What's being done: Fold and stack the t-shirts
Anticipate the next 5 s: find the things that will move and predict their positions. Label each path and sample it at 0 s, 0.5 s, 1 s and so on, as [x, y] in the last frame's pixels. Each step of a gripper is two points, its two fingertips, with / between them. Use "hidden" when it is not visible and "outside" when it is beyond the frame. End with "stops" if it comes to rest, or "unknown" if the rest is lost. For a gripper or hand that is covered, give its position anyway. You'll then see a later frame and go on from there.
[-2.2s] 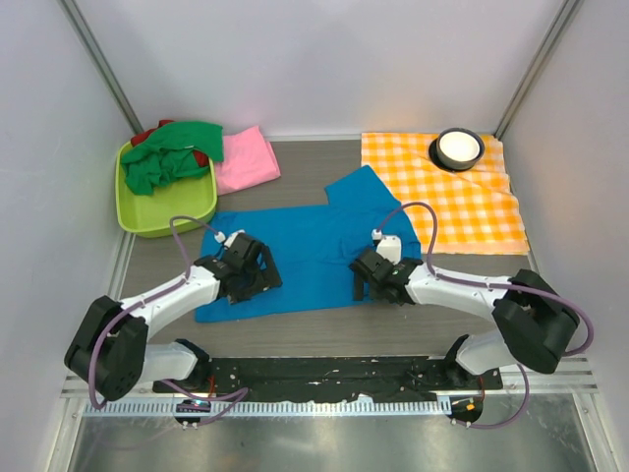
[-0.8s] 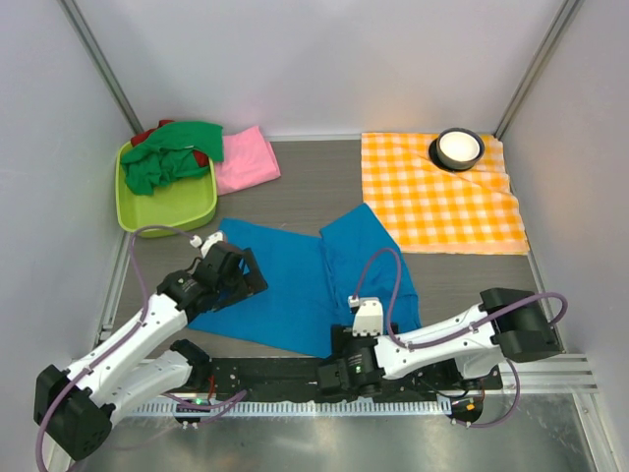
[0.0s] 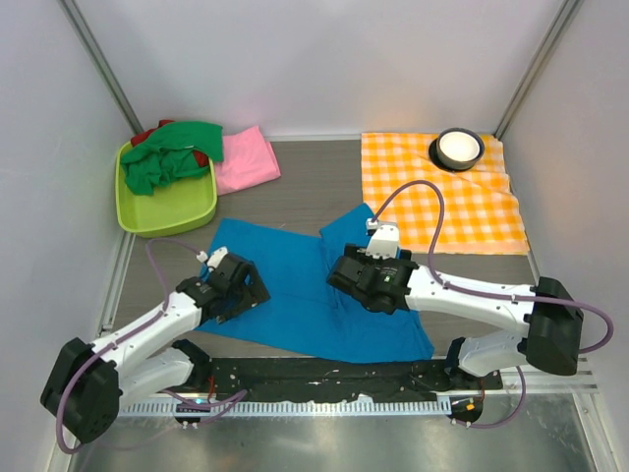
robot's left gripper: [237, 313]/[267, 297] [237, 328]/[261, 306] [234, 337]/[256, 314] [249, 296]/[276, 275] [254, 286]/[282, 266] [245, 263]/[274, 243] [237, 255]/[264, 233] [230, 256]/[256, 234] [227, 257]/[252, 234] [224, 255]/[249, 232] [215, 257]/[240, 234]
robot's right gripper: [356, 269]/[393, 274] [369, 261]/[404, 268] [376, 254]/[409, 261] [376, 249]/[407, 256] [391, 247]/[421, 255] [377, 230]/[410, 238] [364, 202]/[385, 207] [382, 198]/[400, 204] [374, 205]/[390, 211] [374, 205]/[386, 209] [380, 208]/[380, 208]

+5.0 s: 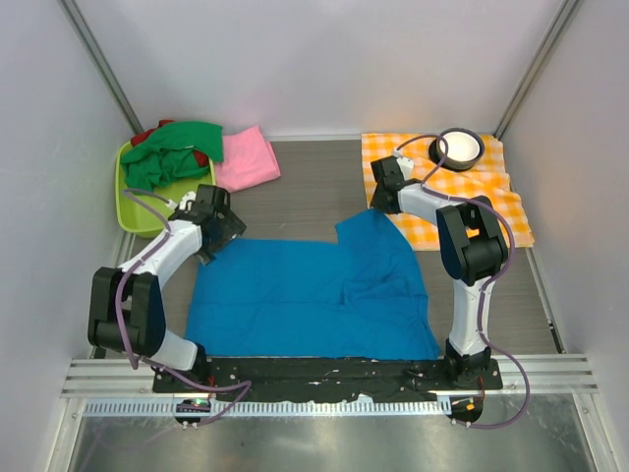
blue t-shirt: [317, 297] [317, 297] [317, 297] [317, 297] [317, 296] [318, 295] [314, 298] [313, 309] [313, 316] stops
robot's left gripper: [214, 256]/[238, 233] [206, 252]/[228, 232] [198, 250]/[218, 233] [202, 251]/[217, 238] [208, 244]/[209, 243] [206, 249]/[207, 249] [208, 260]/[209, 259] [203, 267]/[204, 266] [201, 278]/[201, 278] [199, 286]/[201, 284] [191, 294]/[218, 268]
robot's right gripper: [380, 208]/[380, 208] [379, 208]/[379, 208] [376, 207]/[377, 207] [375, 207]/[376, 208] [375, 207]/[376, 207] [385, 200]/[386, 200] [401, 224]/[401, 224] [414, 268]/[414, 268] [417, 302]/[417, 302] [403, 341]/[403, 341] [375, 330]/[411, 328]

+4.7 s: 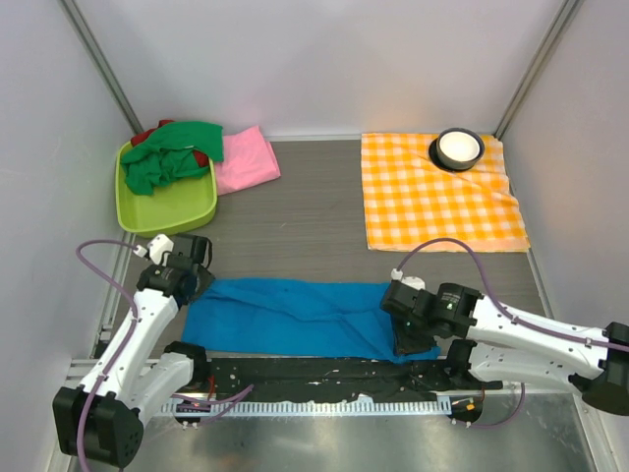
blue t-shirt: [313, 320] [313, 320] [313, 320] [313, 311] [314, 287] stops
robot's left gripper: [195, 291]/[205, 281] [206, 284]/[232, 260] [230, 288]/[258, 270] [228, 285]/[256, 268] [234, 261]/[262, 244] [227, 245]/[255, 225] [225, 260]/[253, 241] [226, 263]/[254, 243] [226, 265]/[254, 246] [227, 271]/[255, 251] [237, 271]/[265, 253]
robot's right gripper: [394, 353]/[405, 352] [366, 314]/[403, 312] [366, 289]/[400, 295] [371, 284]/[404, 291] [368, 252]/[400, 257] [367, 253]/[395, 255] [362, 269]/[379, 270] [367, 271]/[373, 271] [362, 284]/[362, 284] [339, 309]/[367, 303] [380, 247]/[414, 257]

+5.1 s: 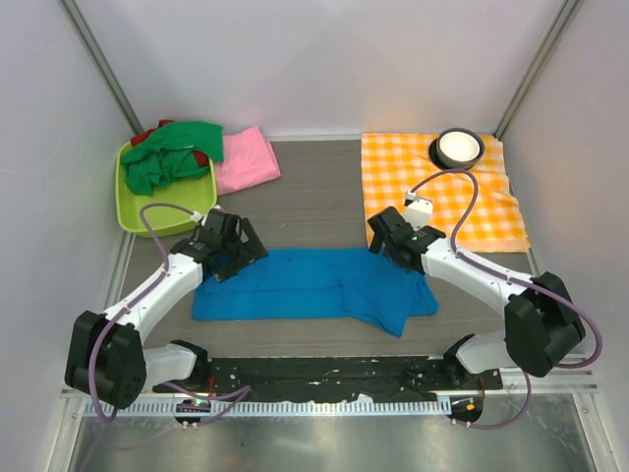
blue t-shirt: [316, 285] [316, 285] [316, 285] [316, 284] [313, 274] [304, 249] [294, 241] [293, 247] [302, 247] [320, 268] [326, 271]
robot's left gripper: [237, 271]/[265, 253] [239, 271]/[267, 254] [240, 272]/[268, 256] [240, 273]/[268, 256] [238, 271]/[267, 255] [232, 264]/[258, 244] [232, 269]/[259, 249] [241, 284]/[269, 266] [255, 294]/[286, 280] [327, 340]/[361, 336] [372, 332]/[412, 337]
robot's right gripper: [382, 246]/[415, 257] [384, 245]/[413, 260] [393, 243]/[418, 258] [409, 252]/[410, 253] [404, 228]/[404, 229] [365, 169]/[366, 169] [325, 167]/[341, 173] [335, 174]/[367, 180] [358, 194]/[391, 200] [366, 197]/[400, 203] [360, 199]/[393, 205]

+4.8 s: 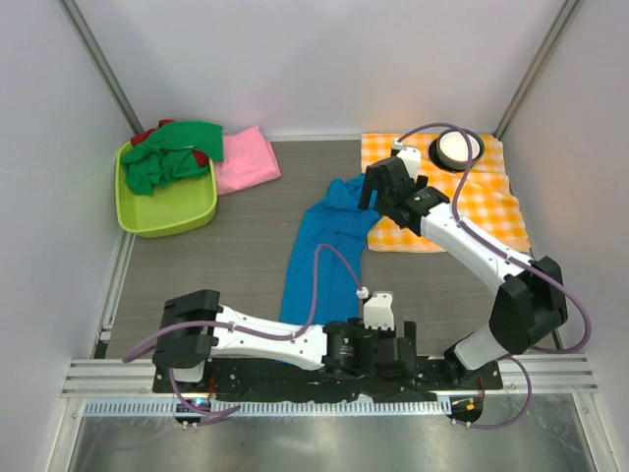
blue t-shirt: [325, 271] [327, 270] [327, 271] [327, 272] [324, 271] [322, 262] [321, 260] [321, 259] [321, 259] [319, 259] [316, 255]
robot's left gripper: [376, 350]/[415, 355] [282, 266]/[316, 257] [252, 273]/[286, 262] [252, 276]/[286, 265] [253, 277]/[287, 267] [252, 279]/[285, 269] [251, 280]/[285, 270] [256, 279]/[290, 270] stops
robot's right gripper: [369, 200]/[404, 206] [328, 175]/[357, 180] [320, 188]/[344, 193] [333, 188]/[333, 188] [323, 179]/[323, 179] [300, 174]/[312, 173] [312, 171]/[342, 169] [310, 168]/[339, 166] [295, 175]/[323, 175] [281, 179]/[307, 181] [270, 172]/[292, 176]

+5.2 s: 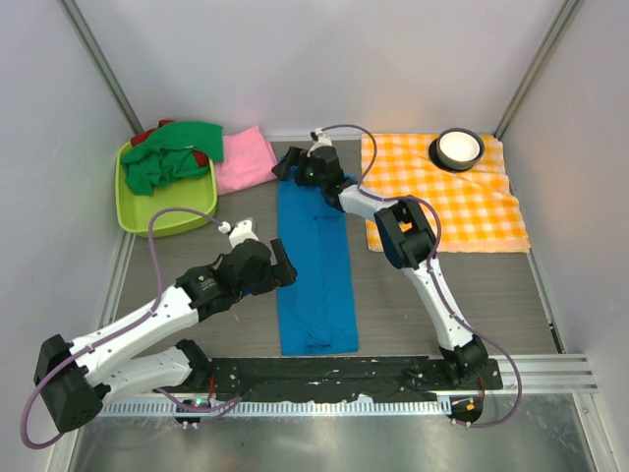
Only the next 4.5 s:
robot's left gripper: [262, 280]/[295, 271] [263, 282]/[295, 274] [268, 340]/[298, 332] [288, 354]/[306, 346] [267, 353]/[284, 343] [282, 348]/[298, 338] [288, 343]/[288, 343] [283, 343]/[284, 343] [282, 343]/[282, 342] [282, 326]/[283, 326]
robot's right gripper: [274, 170]/[295, 173] [315, 135]/[346, 137] [350, 293]/[381, 292] [348, 317]/[377, 317] [346, 318]/[375, 318] [344, 318]/[373, 318] [342, 326]/[370, 326] [337, 338]/[359, 339] [340, 350]/[341, 350] [340, 330]/[340, 330]

